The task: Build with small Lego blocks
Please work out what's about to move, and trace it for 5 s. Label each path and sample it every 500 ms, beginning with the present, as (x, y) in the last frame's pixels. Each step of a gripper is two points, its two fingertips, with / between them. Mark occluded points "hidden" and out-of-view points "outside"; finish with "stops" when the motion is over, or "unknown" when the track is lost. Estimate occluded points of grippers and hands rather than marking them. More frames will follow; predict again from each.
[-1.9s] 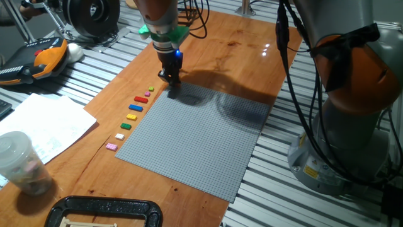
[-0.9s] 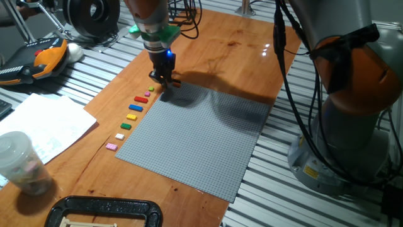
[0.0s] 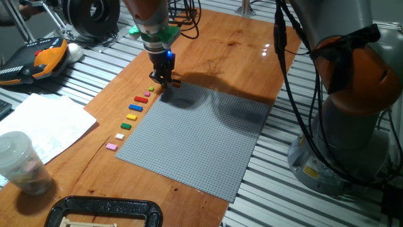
small lime green brick: (151, 89) (151, 89) (151, 89) (151, 89) (151, 89) (151, 89) (151, 89) (152, 88) (157, 86) (162, 85) (166, 86)
gripper: (165, 86)/(169, 81) (161, 87)/(165, 82) (157, 90)/(161, 84) (155, 90)/(158, 85) (153, 90)/(157, 85) (152, 91)/(156, 86) (153, 91)/(155, 88) (154, 89)/(155, 86) (159, 88)/(161, 85) (165, 86)/(167, 83) (169, 86)/(171, 84)

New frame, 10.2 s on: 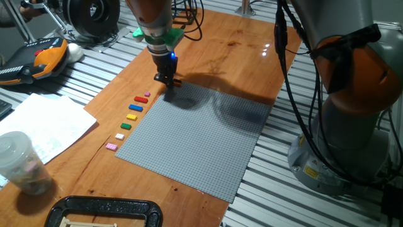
gripper: (170, 86)/(171, 84) (169, 86)/(169, 85) (169, 86)/(169, 86) (172, 86)/(172, 85) (172, 85)/(173, 84) (166, 85)/(167, 84) (158, 90)/(160, 88) (155, 92)/(157, 89) (154, 93)/(158, 87) stops

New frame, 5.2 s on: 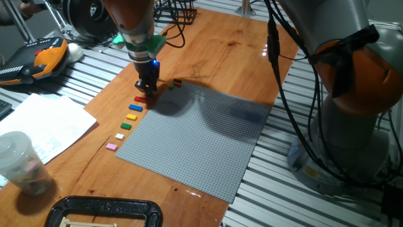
small pink brick: (147, 94) (147, 94) (147, 94) (145, 94) (145, 94) (146, 92) (151, 90) (153, 89) (153, 89) (157, 88) (162, 88)
gripper: (151, 95)/(154, 89) (150, 94)/(151, 92) (149, 94)/(152, 89) (146, 95)/(150, 90) (147, 94)/(149, 91) (149, 92)/(151, 90) (154, 90)/(156, 87) (156, 89)/(158, 87) (156, 89)/(158, 87) (160, 88)/(162, 86) (166, 88)/(168, 85)

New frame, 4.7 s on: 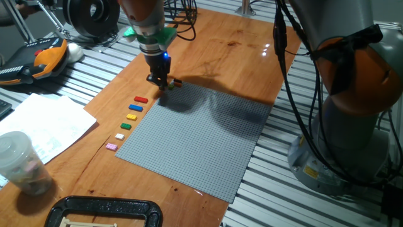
small pink brick: (160, 87) (163, 88) (165, 90) stops
gripper: (162, 88)/(164, 85) (167, 89)/(169, 87) (169, 91)/(171, 88) (169, 91)/(171, 88) (169, 91)/(171, 88) (170, 92)/(172, 89) (170, 92)/(172, 89) (171, 92)/(173, 89) (169, 92)/(173, 86) (167, 92)/(171, 87) (166, 93)/(170, 88)

